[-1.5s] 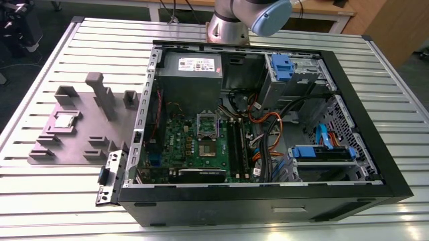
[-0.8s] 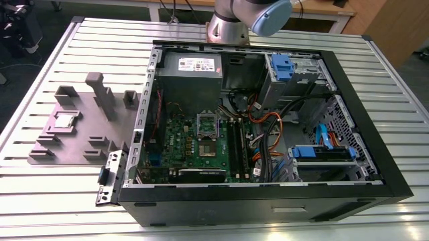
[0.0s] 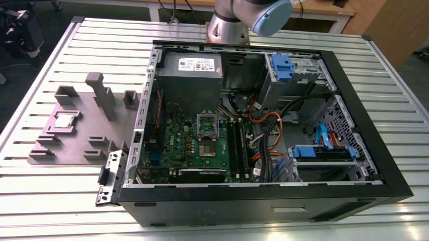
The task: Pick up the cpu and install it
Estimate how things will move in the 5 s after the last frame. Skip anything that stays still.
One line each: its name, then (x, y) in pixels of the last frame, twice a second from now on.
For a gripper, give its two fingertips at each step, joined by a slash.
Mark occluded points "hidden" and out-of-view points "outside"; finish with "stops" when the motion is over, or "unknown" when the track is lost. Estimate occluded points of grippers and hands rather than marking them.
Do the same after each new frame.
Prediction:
gripper: (40, 70)/(13, 69) (41, 71)/(13, 70) (41, 71)/(13, 70) (41, 72)/(14, 71) (42, 73)/(15, 72) (43, 74)/(16, 74) (44, 76)/(18, 76) (46, 79)/(20, 78) stops

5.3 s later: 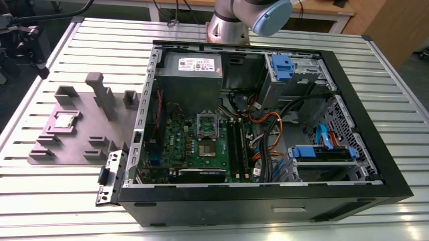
gripper: (48, 81)/(21, 80) (50, 83)/(24, 83) (52, 87)/(27, 86) (54, 89)/(29, 89) (54, 89)/(29, 89) (54, 89)/(29, 89) (55, 90)/(30, 89) (57, 92)/(32, 92) stops

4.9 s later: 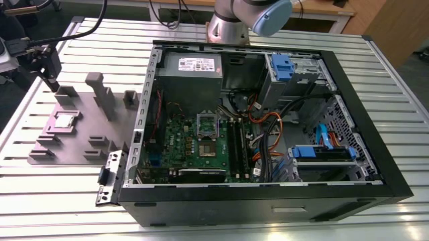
gripper: (58, 94)/(33, 94) (59, 93)/(31, 93) (60, 95)/(32, 94) (62, 98)/(34, 98) (64, 100)/(36, 101) (66, 103)/(39, 104) (68, 106)/(41, 107) (69, 108)/(43, 109) stops

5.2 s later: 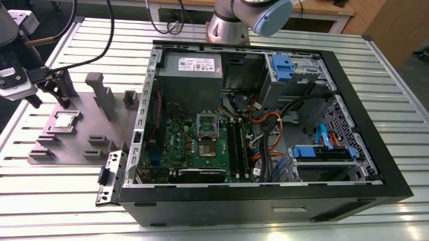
gripper: (70, 110)/(44, 110) (72, 113)/(46, 113) (72, 116)/(50, 116) (73, 117)/(51, 118) (73, 118)/(51, 118) (75, 118)/(50, 118) (76, 120)/(52, 120) (78, 123)/(54, 123) stops

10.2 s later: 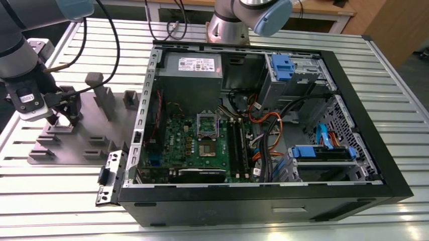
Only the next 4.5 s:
gripper: (78, 126)/(59, 126) (78, 126)/(59, 126) (78, 126)/(59, 126) (76, 126)/(60, 126) (76, 126)/(60, 126) (76, 125)/(60, 125) (74, 124)/(58, 124) (73, 122)/(57, 122) stops

